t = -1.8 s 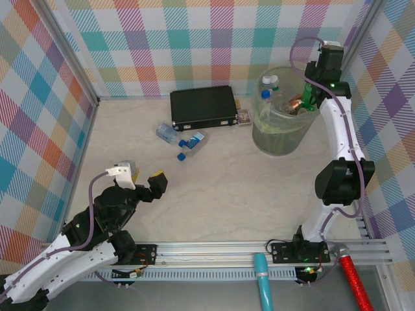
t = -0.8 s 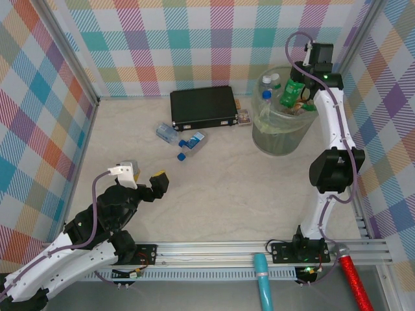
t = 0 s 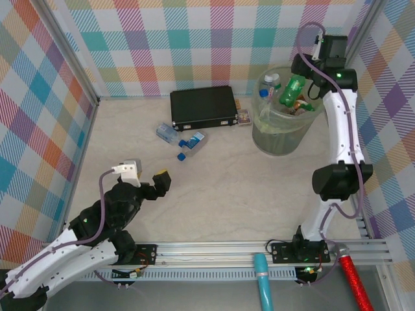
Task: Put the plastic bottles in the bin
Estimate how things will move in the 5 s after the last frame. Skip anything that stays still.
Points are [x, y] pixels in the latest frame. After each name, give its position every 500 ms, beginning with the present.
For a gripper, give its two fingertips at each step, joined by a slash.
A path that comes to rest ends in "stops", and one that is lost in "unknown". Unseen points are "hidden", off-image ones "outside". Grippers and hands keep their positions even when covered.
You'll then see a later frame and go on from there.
clear bottle with blue and white label: [193, 144] [193, 144] [193, 144] [193, 144] [193, 144] [195, 141] [209, 136] [213, 138] [215, 140] [215, 140] [243, 117]
robot's left gripper: [142, 170]/[166, 170] [150, 164]/[175, 160] [170, 158]/[190, 155] [181, 155]/[197, 156] [188, 155]/[198, 157] [193, 159]/[198, 160] [202, 157]/[207, 159] [204, 157]/[209, 159] [209, 162]/[214, 166] [205, 160]/[216, 168] [188, 151]/[211, 164]
robot's right gripper: [298, 63]/[316, 67] [281, 85]/[307, 90] [263, 122]/[287, 123] [264, 136]/[287, 137] [263, 140]/[285, 142] [263, 140]/[284, 142] [252, 125]/[270, 126] [232, 119]/[244, 121] [214, 127]/[227, 128] [213, 130]/[222, 131] [237, 108]/[248, 107]

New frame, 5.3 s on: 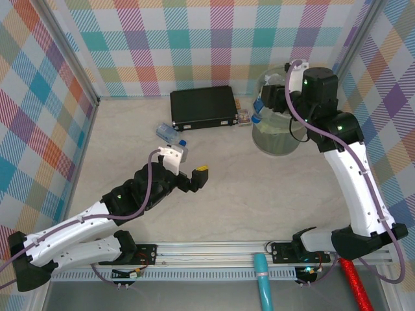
clear bottle with blue and white label: [265, 99] [286, 90] [288, 99] stops
clear bottle with pale blue label: [170, 135] [170, 135] [170, 135] [170, 135] [170, 135] [170, 135] [170, 135] [170, 135] [170, 134] [169, 132] [179, 129]
robot's left gripper: [183, 155]/[206, 166] [181, 157]/[204, 168] [175, 159]/[198, 170] [174, 160]/[197, 170] [174, 160]/[198, 168] [174, 157]/[199, 162] [162, 153]/[184, 147] [171, 151]/[186, 143] [174, 151]/[186, 143] [176, 147]/[181, 144] [171, 149]/[177, 146]
robot's right gripper: [265, 89]/[278, 88] [285, 75]/[299, 74] [285, 92]/[297, 92] [277, 99]/[294, 99] [281, 87]/[304, 89] [278, 95]/[304, 99] [256, 125]/[280, 126] [252, 139]/[274, 139] [254, 140]/[276, 141] [254, 142]/[275, 143] [252, 143]/[273, 145]

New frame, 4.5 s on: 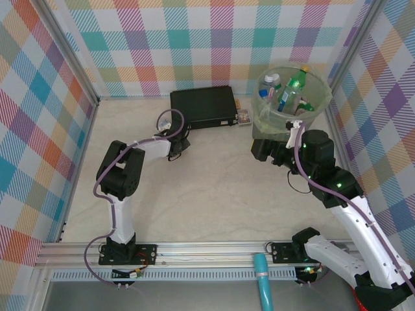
clear bottle with pale blue label: [169, 132] [179, 129] [194, 131] [221, 145] [229, 151] [237, 137] [258, 122] [288, 106] [317, 89] [312, 92] [307, 94]
robot's left gripper: [176, 147]/[181, 144] [171, 149]/[177, 146] [196, 151]/[202, 152] [215, 167]/[220, 170] [218, 174]/[223, 178] [206, 163]/[226, 178] [182, 155]/[205, 166] [181, 155]/[205, 165] [183, 155]/[207, 165] stops
robot's right gripper: [254, 142]/[275, 143] [252, 143]/[273, 145] [241, 137]/[261, 140] [229, 137]/[244, 139] [225, 140]/[234, 142] [230, 130]/[239, 131] [265, 95]/[279, 95] [302, 66]/[319, 67] [319, 69]/[335, 71] [309, 76]/[324, 77] [306, 76]/[320, 79]

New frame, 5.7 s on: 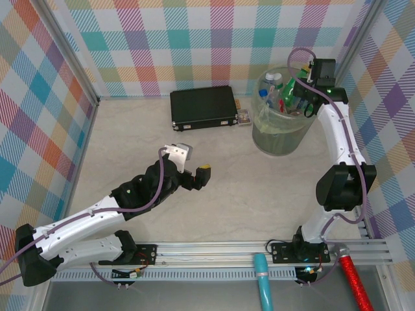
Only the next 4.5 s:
robot's left gripper: [183, 156]/[207, 165] [183, 158]/[206, 167] [180, 159]/[204, 167] [180, 159]/[204, 167] [181, 159]/[204, 167] [174, 159]/[199, 163] [155, 156]/[181, 154] [140, 157]/[166, 152] [124, 156]/[148, 151] [131, 150]/[154, 149]
robot's right gripper: [301, 87]/[314, 89] [303, 86]/[315, 91] [299, 90]/[316, 97] [309, 78]/[327, 84] [298, 84]/[310, 87] [296, 86]/[310, 91] [286, 113]/[310, 118] [282, 155]/[305, 159] [284, 162]/[306, 167] [274, 156]/[296, 156]

